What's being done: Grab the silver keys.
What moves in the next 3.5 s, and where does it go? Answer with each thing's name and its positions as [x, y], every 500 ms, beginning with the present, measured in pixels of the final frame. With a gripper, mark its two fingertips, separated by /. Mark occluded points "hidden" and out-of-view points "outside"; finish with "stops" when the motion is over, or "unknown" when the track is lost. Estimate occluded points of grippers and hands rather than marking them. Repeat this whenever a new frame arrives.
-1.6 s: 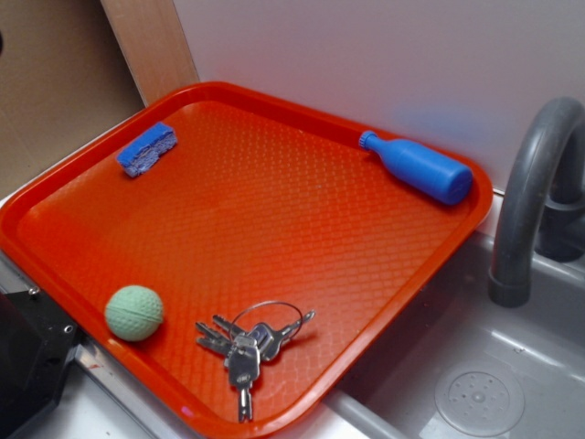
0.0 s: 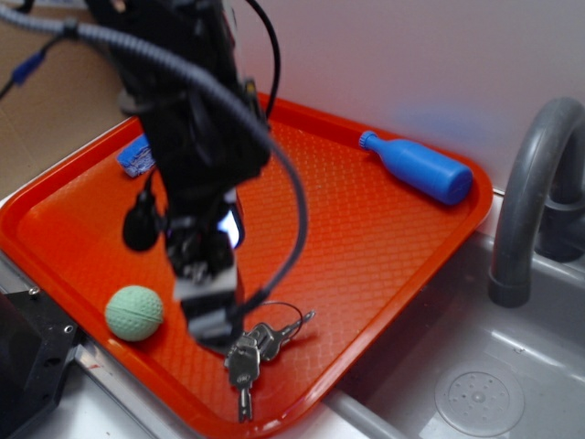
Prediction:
silver keys on a wire ring: [253, 348] [253, 348] [253, 348] [253, 348] [254, 335] [256, 304] [187, 209] [90, 104]
robot's right gripper: [228, 247]/[218, 315] [226, 261]/[211, 337] [244, 277]/[235, 353] [261, 298]/[254, 369] [268, 331]/[265, 365] [256, 299]/[255, 318] [175, 154]/[175, 171] [85, 21]/[91, 29]

